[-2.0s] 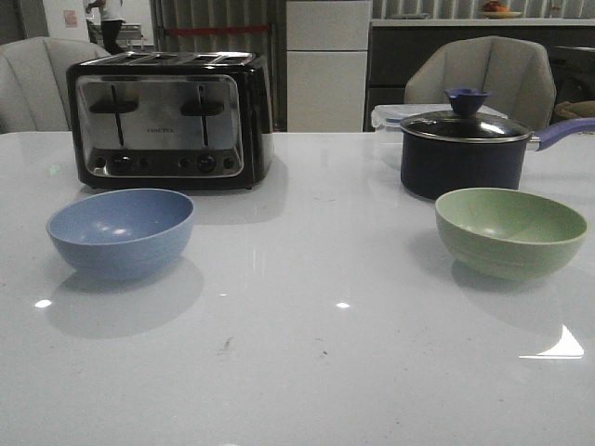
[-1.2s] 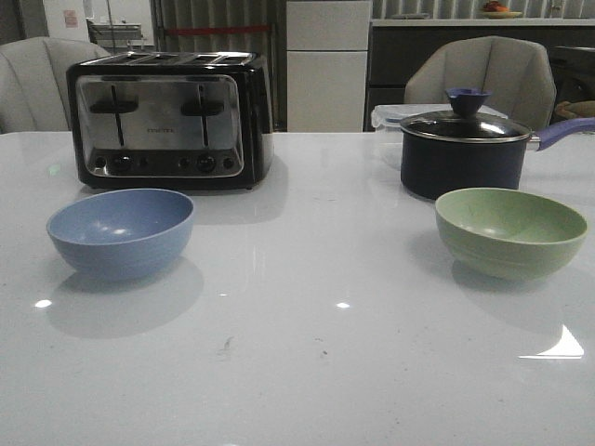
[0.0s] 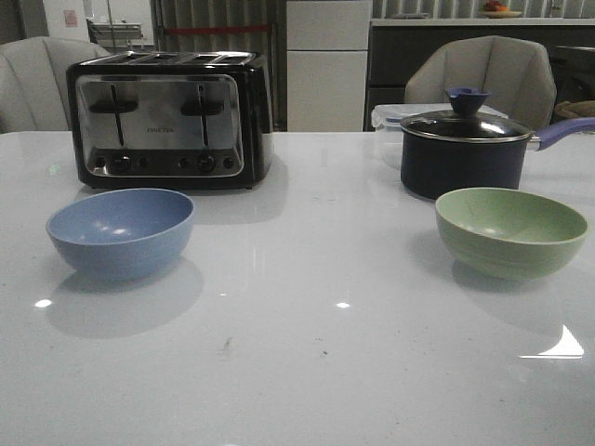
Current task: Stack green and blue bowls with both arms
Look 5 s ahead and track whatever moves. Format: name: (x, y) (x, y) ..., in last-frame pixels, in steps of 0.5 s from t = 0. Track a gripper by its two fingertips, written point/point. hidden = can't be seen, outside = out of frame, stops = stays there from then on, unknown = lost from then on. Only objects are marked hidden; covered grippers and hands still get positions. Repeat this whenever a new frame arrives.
green bowl: (511, 233) (511, 233) (513, 233) (513, 232) (448, 226) (382, 221) (351, 241) (328, 268) (305, 295) stops
robot's right gripper: outside outside outside (570, 218)/outside (552, 240)/(578, 244) (452, 196)/(469, 196) (351, 272)/(367, 268) (334, 231)/(371, 223) (433, 133)/(476, 122) outside outside

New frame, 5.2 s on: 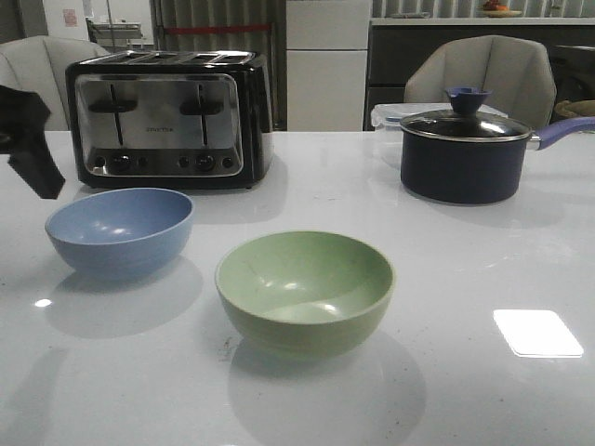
blue bowl: (121, 233) (119, 233) (116, 232) (148, 188) (243, 165) (301, 226) (304, 267) stops
robot's left gripper: outside/(50, 206) (48, 249)/(101, 251) (70, 244)/(85, 244) (81, 169)/(94, 170) (214, 143)/(226, 145) (250, 221)/(262, 224) (245, 250)/(279, 257) (198, 112)/(239, 120) outside/(26, 95) outside outside

